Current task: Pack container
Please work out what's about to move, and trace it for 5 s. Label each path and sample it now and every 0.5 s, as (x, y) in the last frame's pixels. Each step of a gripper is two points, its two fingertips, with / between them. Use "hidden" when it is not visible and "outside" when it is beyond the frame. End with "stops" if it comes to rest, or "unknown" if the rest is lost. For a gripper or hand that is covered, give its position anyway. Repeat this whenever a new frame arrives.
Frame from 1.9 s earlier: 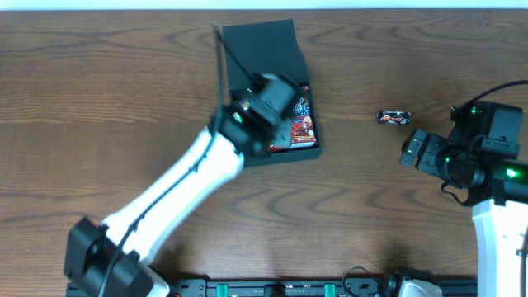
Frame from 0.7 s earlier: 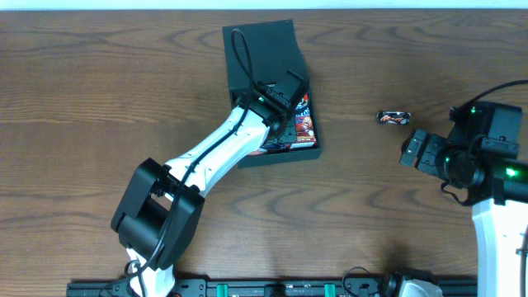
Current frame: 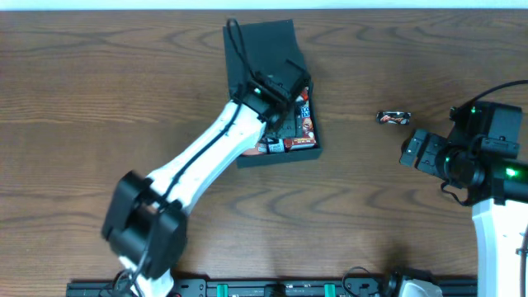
robot's left gripper: (255, 128)/(290, 126) (215, 108)/(266, 113) (199, 121)/(251, 127) (199, 121)/(251, 127) (201, 122)/(252, 128) (204, 123)/(255, 130) (205, 124)/(256, 131) (207, 125)/(258, 132) stops
robot's right gripper: (406, 145)/(449, 163) (404, 121)/(439, 146) (420, 93)/(424, 134) (408, 96)/(410, 134) (411, 87)/(407, 127) (395, 102)/(394, 137) (394, 106)/(394, 141) (396, 107)/(396, 142) (393, 109)/(395, 143) (392, 115)/(393, 136) (393, 122)/(393, 129)

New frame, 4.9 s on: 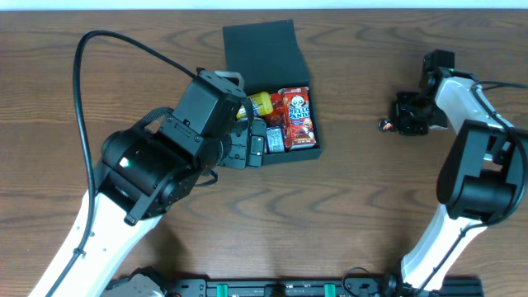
small dark candy bar: (395, 125) (394, 120) (398, 88) (315, 91) (276, 101) (278, 108) (280, 108) (277, 110) stops
robot's left gripper: (209, 126)/(260, 134) (209, 126)/(260, 134) (209, 126)/(260, 134) (179, 131)/(232, 135) (171, 139)/(225, 141) (170, 142)/(224, 143) (170, 142)/(224, 143) (170, 142)/(224, 142) (171, 142)/(224, 143) (143, 136)/(200, 131) (116, 87)/(156, 67)
robot's right gripper: (393, 121)/(393, 130) (392, 123)/(392, 124) (395, 88)/(395, 88) (302, 73)/(302, 73) (274, 99)/(274, 99) (279, 106)/(279, 106) (282, 103)/(282, 103) (277, 107)/(279, 107) (267, 103)/(296, 105) (276, 89)/(319, 93) (330, 116)/(383, 120)

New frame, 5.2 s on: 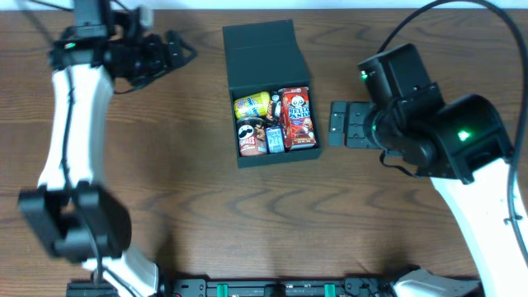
dark green box with hinged lid: (271, 94) (271, 94) (272, 93) (275, 90) (279, 93) (284, 116) (280, 129) stops
robot's left gripper: (170, 68)/(198, 53) (218, 87)/(241, 72) (235, 83)/(256, 72) (247, 64)/(266, 60) (251, 55)/(269, 59) (264, 79)/(287, 96) (217, 108)/(251, 130) (189, 162)/(228, 179) (212, 188)/(249, 206) (217, 175)/(252, 189) (223, 159)/(258, 170)
robot's right gripper: (334, 122)/(387, 125) (336, 127)/(388, 130) (336, 126)/(388, 129) (341, 124)/(393, 126) (352, 116)/(406, 121) (359, 112)/(413, 117) (338, 107)/(389, 112) (297, 114)/(340, 114) (292, 128)/(332, 126) stops

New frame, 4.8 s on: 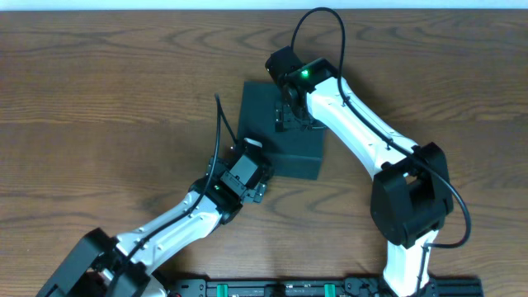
dark green box with hinged lid: (280, 130) (279, 126) (278, 122) (278, 122) (278, 122) (277, 121) (274, 121) (272, 122) stops
robot's left gripper: (221, 164)/(256, 177) (220, 150)/(255, 159) (222, 146)/(259, 158) (183, 154)/(226, 164) (171, 124)/(210, 124) (186, 134)/(222, 135) (195, 142)/(230, 143) (189, 142)/(225, 144) (187, 142)/(223, 143) (179, 137)/(216, 138) (157, 144)/(203, 151)
robot's right gripper: (290, 125)/(329, 123) (289, 124)/(329, 122) (289, 123)/(329, 121) (302, 114)/(349, 113) (348, 98)/(390, 111) (331, 110)/(368, 120) (323, 103)/(360, 113) (318, 106)/(355, 115) (318, 109)/(355, 119) (333, 91)/(373, 105) (342, 107)/(391, 115)

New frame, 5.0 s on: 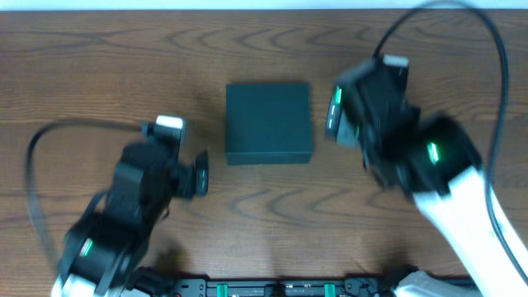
robot's left gripper: (157, 144)/(203, 151) (140, 190)/(189, 199) (137, 203)/(185, 211) (137, 206)/(185, 215) (136, 206)/(184, 215) (136, 206)/(184, 215) (136, 206)/(184, 215) (136, 206)/(184, 215) (135, 205)/(183, 214) (144, 219)/(185, 223) (150, 222)/(190, 229)
robot's right gripper: (342, 107)/(391, 115) (381, 182)/(435, 187) (384, 183)/(438, 188) (380, 189)/(434, 192) (394, 183)/(442, 193) (383, 216)/(425, 226) (381, 212)/(425, 218) stops

